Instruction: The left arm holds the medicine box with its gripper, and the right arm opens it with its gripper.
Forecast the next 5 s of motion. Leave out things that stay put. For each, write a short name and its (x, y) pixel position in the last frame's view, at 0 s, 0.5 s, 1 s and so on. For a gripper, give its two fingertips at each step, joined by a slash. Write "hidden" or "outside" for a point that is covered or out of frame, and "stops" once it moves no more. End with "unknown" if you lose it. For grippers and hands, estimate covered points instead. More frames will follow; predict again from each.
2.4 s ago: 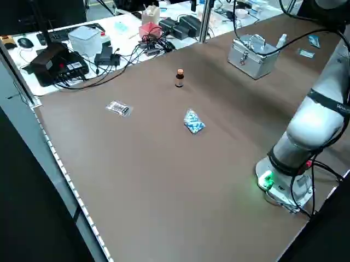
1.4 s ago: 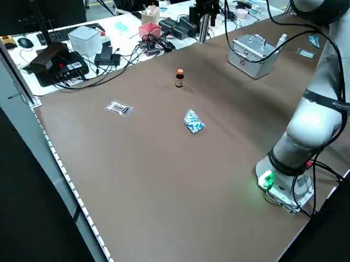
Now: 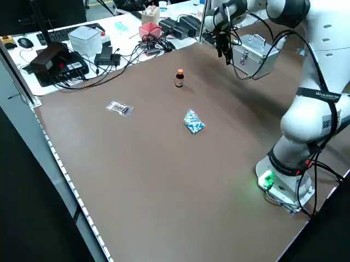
black robot gripper: (220, 57)/(229, 64) (225, 56)/(235, 63) (231, 56)/(242, 61) (236, 56)/(248, 60) (239, 58)/(251, 62) (241, 59)/(249, 61) (241, 59)/(246, 60) stops

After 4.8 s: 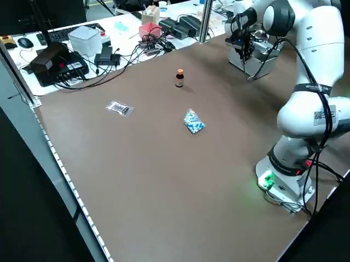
silver metal medicine box: (255, 54) (257, 51) (258, 49) stops
black robot gripper: (241, 59)/(246, 60) (241, 59)/(246, 60) (241, 59)/(246, 60) (241, 59)/(246, 60) (241, 59)/(246, 60) (241, 59)/(246, 60) (240, 58)/(247, 60) (235, 54)/(244, 57) (224, 43)/(233, 48) (212, 34)/(222, 40) (201, 33)/(210, 34)

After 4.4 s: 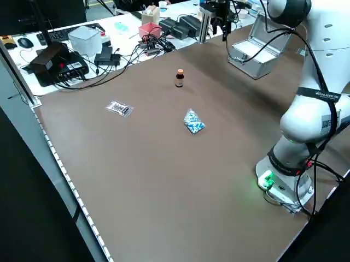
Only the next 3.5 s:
black robot gripper: (214, 34)/(224, 41) (203, 33)/(212, 35) (192, 32)/(201, 29) (184, 27)/(193, 21) (187, 9)/(201, 4) (189, 16)/(204, 11) (189, 15)/(204, 11) (188, 11)/(204, 7)

